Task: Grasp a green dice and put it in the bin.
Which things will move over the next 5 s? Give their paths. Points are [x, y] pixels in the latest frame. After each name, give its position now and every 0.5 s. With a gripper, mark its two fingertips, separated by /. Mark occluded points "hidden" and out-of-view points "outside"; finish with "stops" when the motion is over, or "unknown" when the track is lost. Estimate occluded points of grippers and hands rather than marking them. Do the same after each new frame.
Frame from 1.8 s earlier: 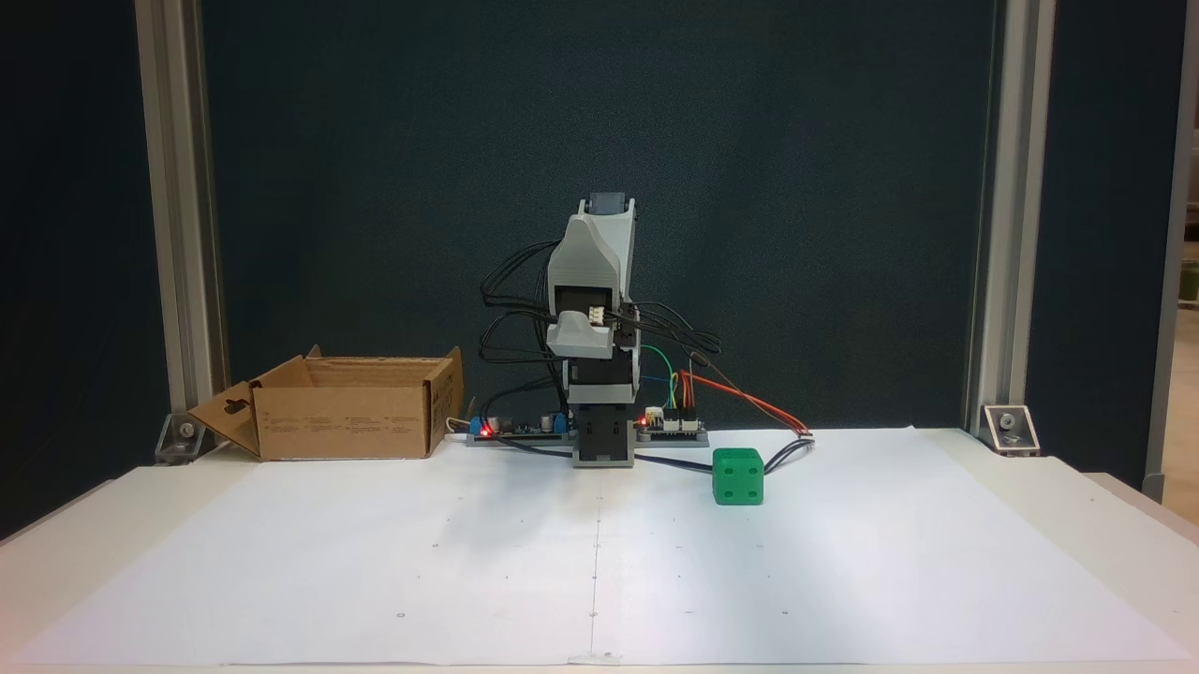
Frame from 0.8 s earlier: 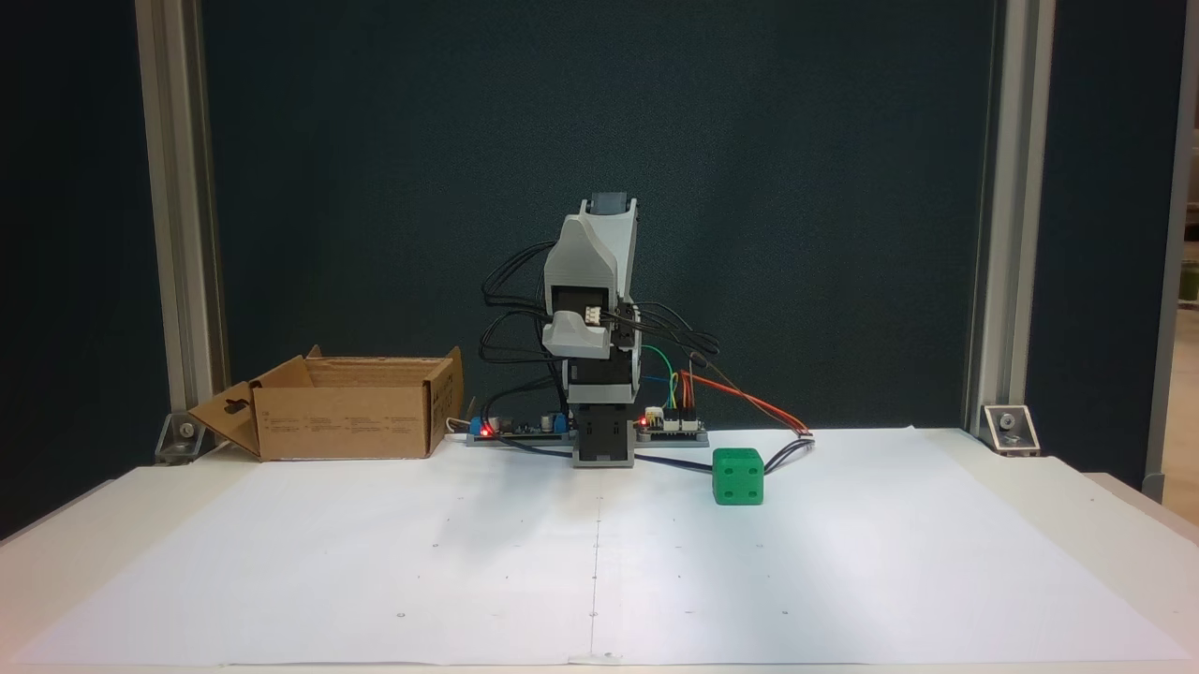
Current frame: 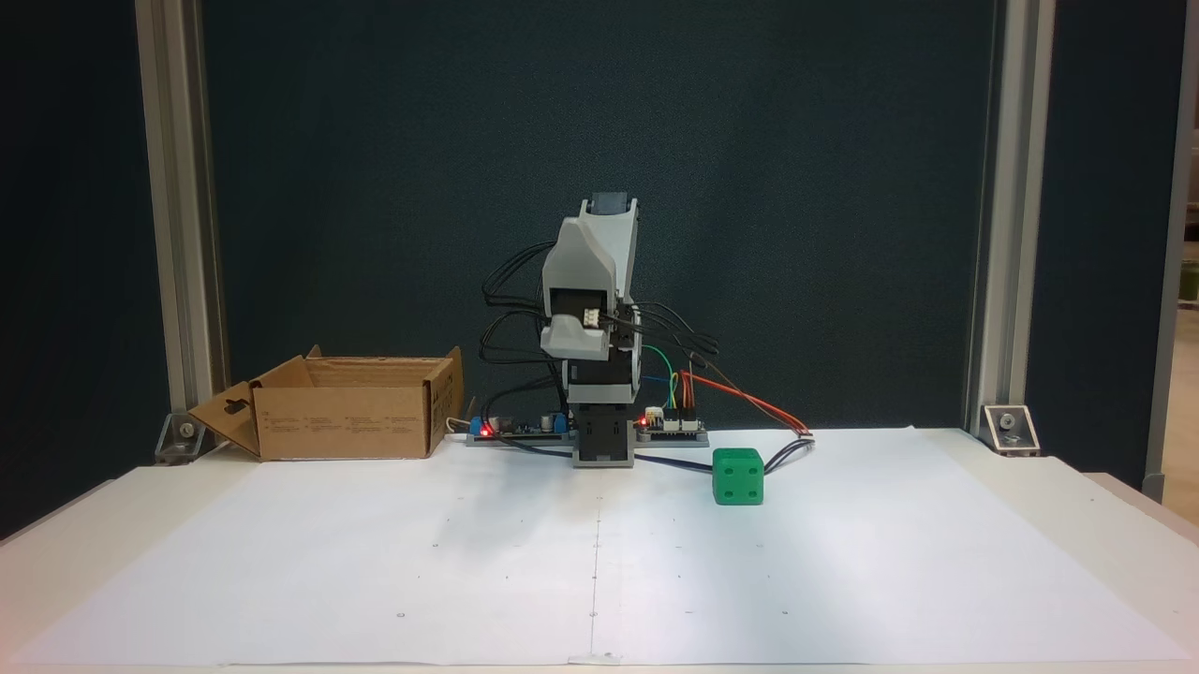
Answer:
grey robot gripper: [570, 219]/[562, 318] [556, 234]/[555, 352] [629, 274]/[618, 349] [702, 315]/[682, 346] [731, 331]/[699, 337] [745, 352]/[715, 352] [759, 372]/[731, 367] [770, 388]/[742, 380] [777, 408]/[749, 395] [774, 431]/[749, 415] [761, 450]/[744, 432]

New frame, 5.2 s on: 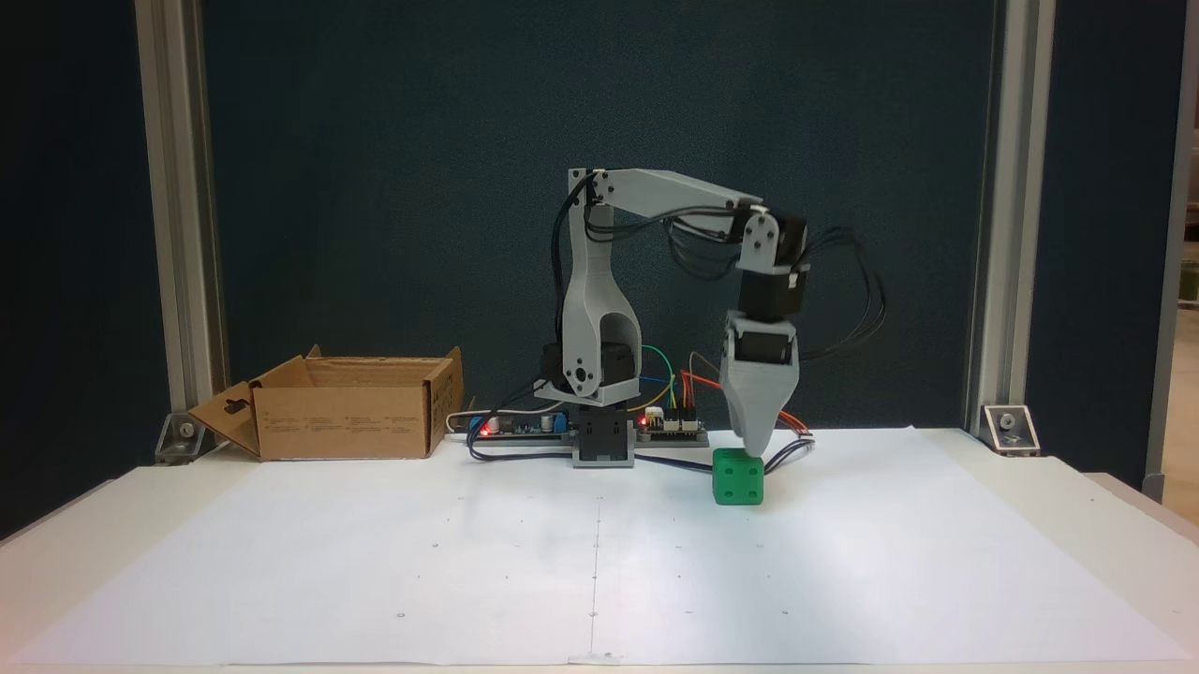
green dice: [738, 476] [738, 476] [738, 476] [738, 476] [738, 476] [738, 476] [738, 476] [738, 476] [734, 456] [639, 404] [522, 345]
grey robot gripper: [755, 455]/[742, 436] [749, 455]/[740, 436] [742, 465]/[737, 445] [742, 474]/[736, 454] [737, 483]/[733, 461] [738, 491]/[734, 468] [740, 498]/[736, 474] [733, 504]/[736, 480] [725, 486]/[735, 463] [614, 429]/[650, 419] [479, 363]/[544, 369]

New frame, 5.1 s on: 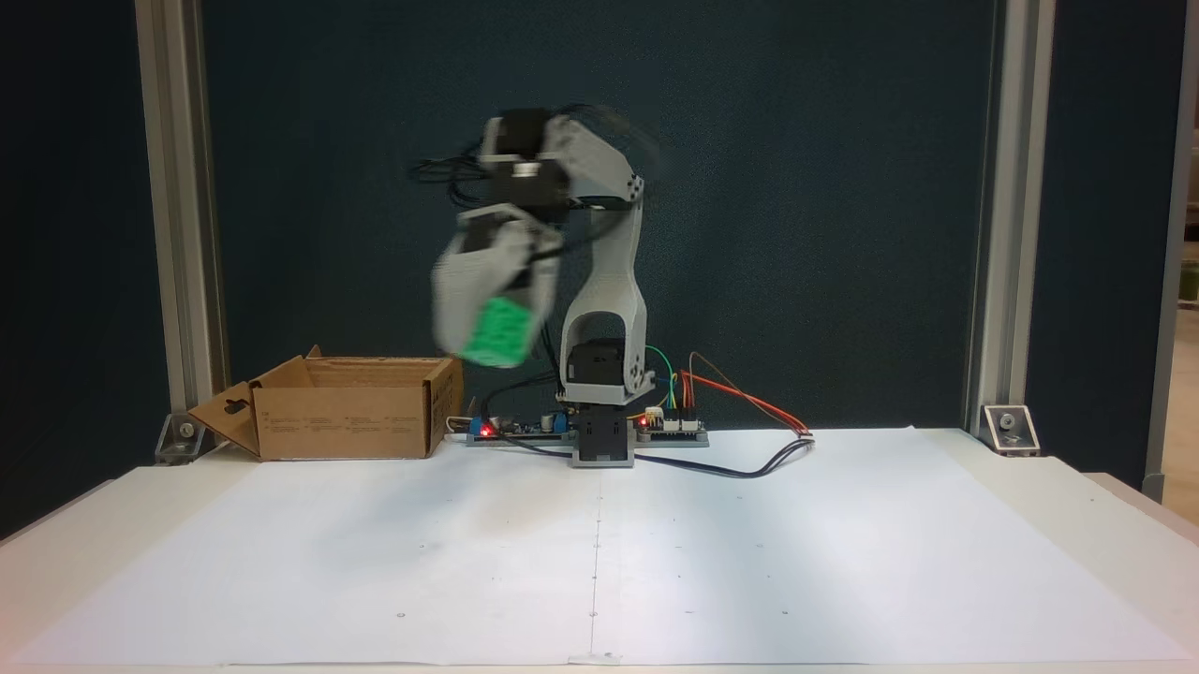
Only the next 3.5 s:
green dice: [498, 333] [441, 349] [384, 364] hidden hidden hidden hidden hidden
grey robot gripper: [452, 350]/[523, 359] [403, 364]/[466, 369] [354, 377]/[410, 378] [316, 297]/[377, 343] [279, 193]/[350, 296] [560, 326]/[575, 455] [579, 404]/[581, 522] [570, 273]/[571, 380]

